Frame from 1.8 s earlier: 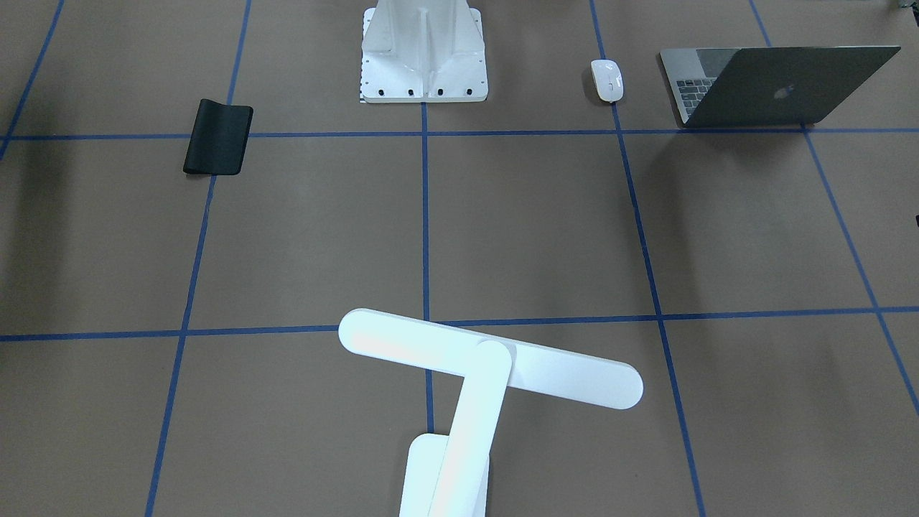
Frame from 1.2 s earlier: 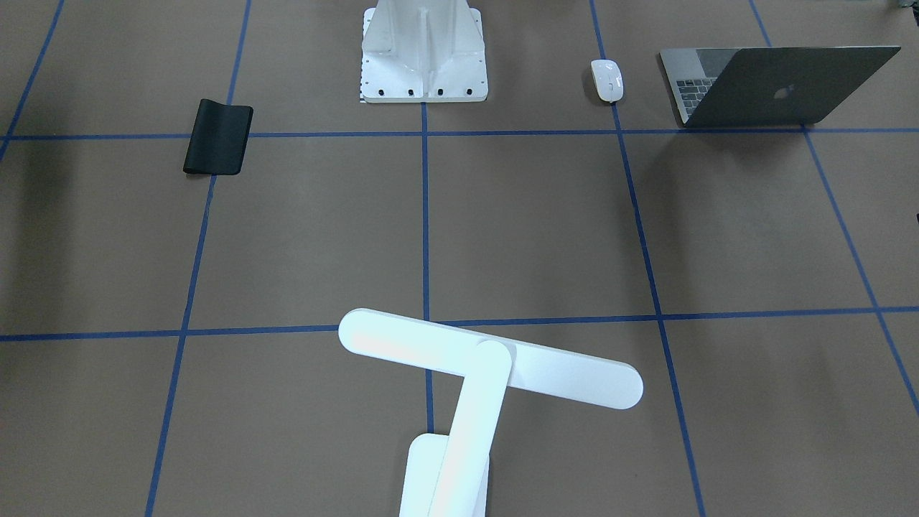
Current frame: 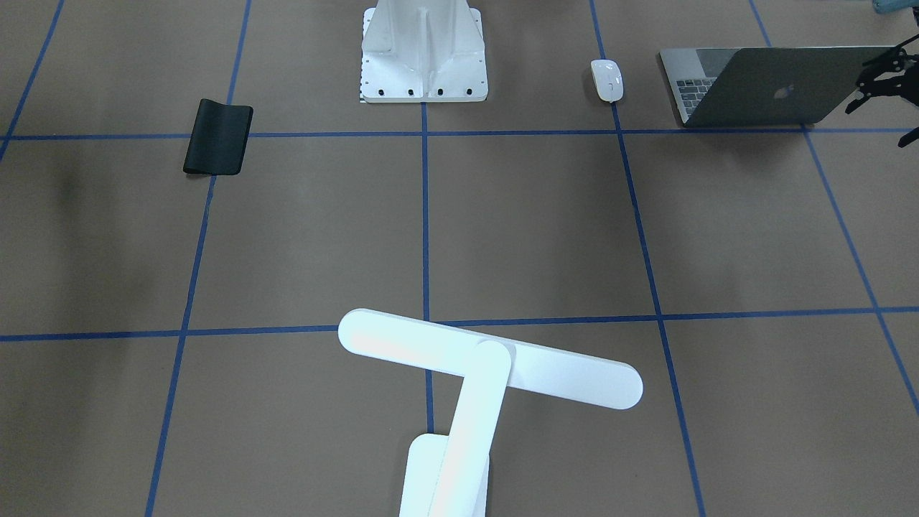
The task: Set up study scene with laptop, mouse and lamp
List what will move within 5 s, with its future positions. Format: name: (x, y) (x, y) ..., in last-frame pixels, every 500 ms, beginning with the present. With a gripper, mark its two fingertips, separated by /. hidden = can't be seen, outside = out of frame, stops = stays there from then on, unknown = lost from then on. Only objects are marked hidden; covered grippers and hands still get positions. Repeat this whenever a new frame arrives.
robot's left gripper: (897, 141)/(850, 109) (854, 97)/(815, 62) (820, 83)/(789, 45) (804, 77)/(777, 38) (788, 78)/(766, 35) (776, 82)/(757, 40) (777, 90)/(763, 52) (779, 91)/(767, 59) (777, 84)/(771, 68) (780, 79)/(778, 74) (786, 78)/(785, 75)

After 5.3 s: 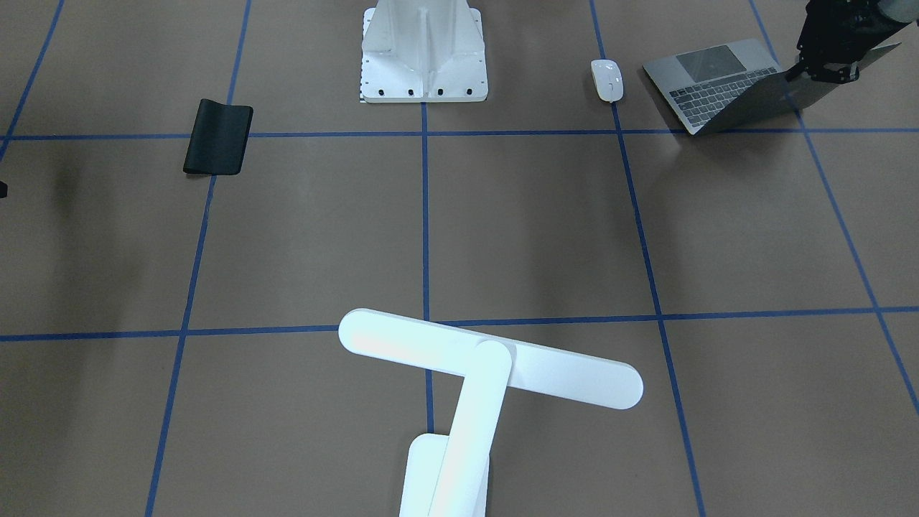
grey open laptop: (755, 85) (757, 99) (755, 124) (745, 165) (728, 200) (682, 216) (638, 232) (625, 243) (612, 254) (600, 266) (603, 279)
robot's left gripper: (791, 78)/(790, 75) (801, 80)/(800, 77) (798, 97)/(797, 95) (788, 128)/(787, 126) (766, 189)/(765, 186) (724, 218)/(723, 215) (637, 213)/(636, 210) (585, 210)/(584, 207) (577, 230)/(576, 227) (578, 246)/(578, 243) (579, 269)/(578, 266)

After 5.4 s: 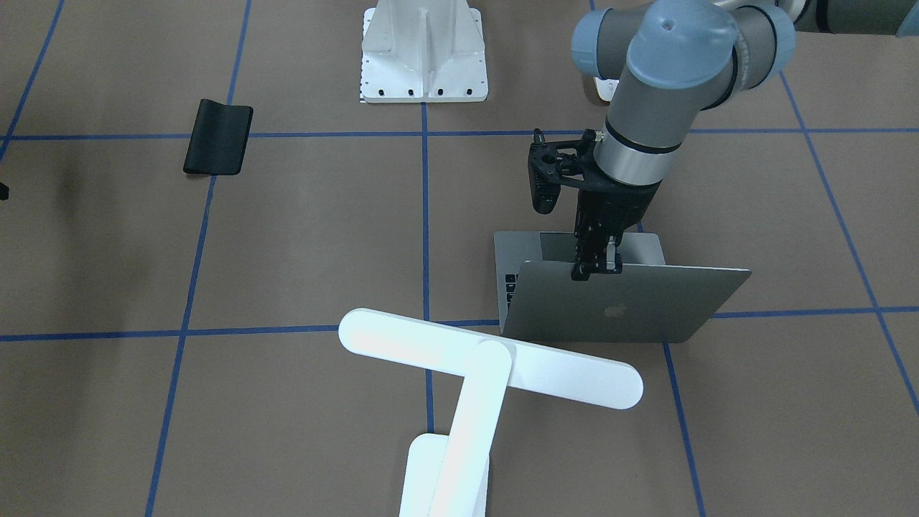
robot's left gripper: (579, 276)/(579, 273) (582, 279)/(581, 274) (589, 283)/(582, 255) (637, 255)/(615, 210) (713, 192)/(666, 157) (735, 149)/(683, 135) (699, 128)/(658, 131) (679, 116)/(638, 122) (652, 95)/(611, 97) (636, 79)/(595, 77) (634, 78)/(593, 75)
robot's right gripper: (3, 195)/outside (3, 194)/outside (4, 196)/outside (26, 197)/outside (103, 171)/(51, 197) (152, 152)/(101, 169) (197, 145)/(145, 155) (215, 128)/(164, 142) (211, 120)/(161, 137) (203, 116)/(154, 129) (210, 121)/(165, 135)

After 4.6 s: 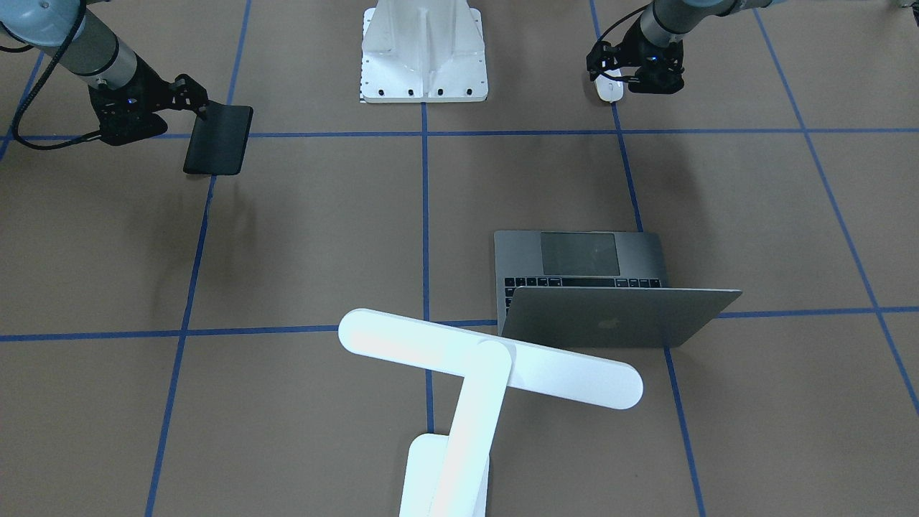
black mouse pad: (218, 138) (218, 138) (218, 138) (218, 138) (218, 138) (220, 140) (221, 148) (222, 171) (237, 209) (272, 243) (315, 260)
robot's right gripper: (203, 116)/(154, 129) (211, 122)/(167, 137) (220, 118)/(179, 134) (218, 119)/(180, 133) (212, 121)/(185, 130) (203, 125)/(196, 127) (201, 124)/(200, 124) (206, 137)/(205, 138) (226, 172)/(225, 172) (265, 216)/(263, 216) (310, 205)/(309, 205)

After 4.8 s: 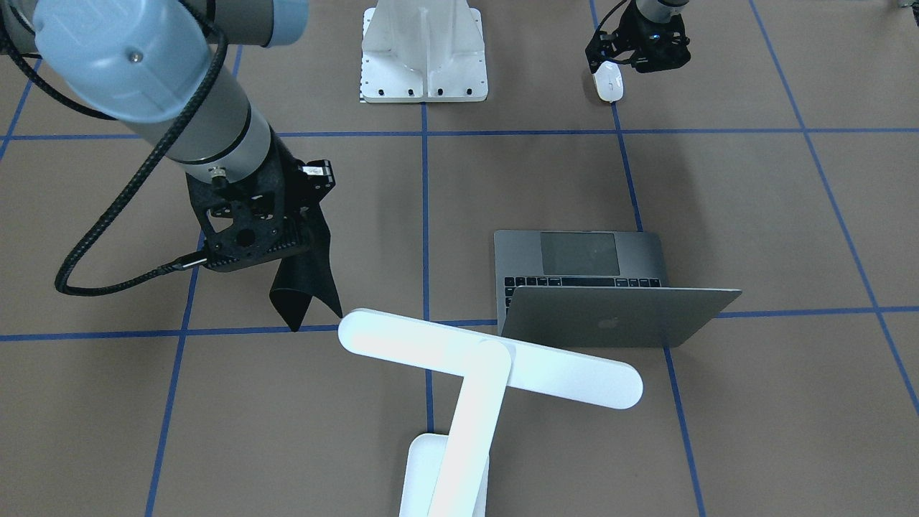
black mouse pad: (303, 263) (343, 253) (383, 243) (401, 238) stops
robot's left gripper: (632, 64)/(594, 69) (630, 63)/(594, 68) (631, 64)/(595, 68) (643, 71)/(606, 73) (637, 75)/(602, 77) (625, 66)/(590, 68) (627, 67)/(592, 70) (626, 69)/(592, 69) (621, 72)/(589, 71) (614, 74)/(583, 74) (611, 75)/(586, 75)
robot's right gripper: (299, 215)/(297, 216) (320, 188)/(318, 188) (335, 176)/(296, 184) (326, 181)/(251, 202) (305, 182)/(232, 206) (295, 183)/(223, 208) (288, 189)/(215, 213) stops

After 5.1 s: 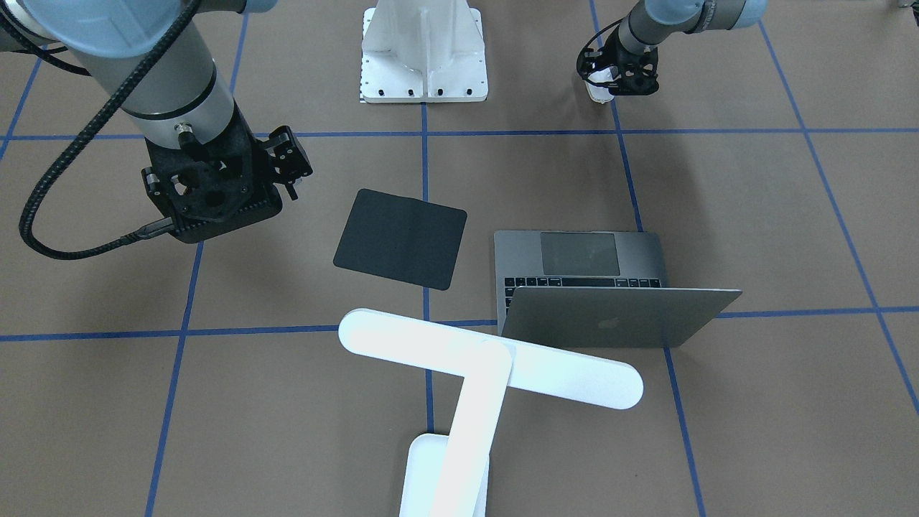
white computer mouse: (600, 82) (600, 83) (594, 88) (544, 115) (499, 152) (468, 184) (438, 215) (417, 242) (418, 253) stops
robot's left gripper: (611, 75)/(586, 74) (611, 70)/(586, 70) (609, 79)/(583, 78) (558, 108)/(530, 105) (513, 147)/(482, 143) (456, 191)/(424, 188) (436, 222)/(404, 220) (435, 231)/(403, 230) (439, 230)/(397, 228) (489, 205)/(437, 201) (584, 199)/(529, 192)
robot's right gripper: (289, 194)/(216, 219) (290, 193)/(216, 218) (278, 186)/(204, 211) (239, 184)/(162, 207) (217, 185)/(140, 206) (198, 188)/(120, 207) (183, 191)/(104, 208) (176, 195)/(97, 211) (165, 202)/(83, 217) (140, 227)/(57, 241) (83, 250)/(0, 256)

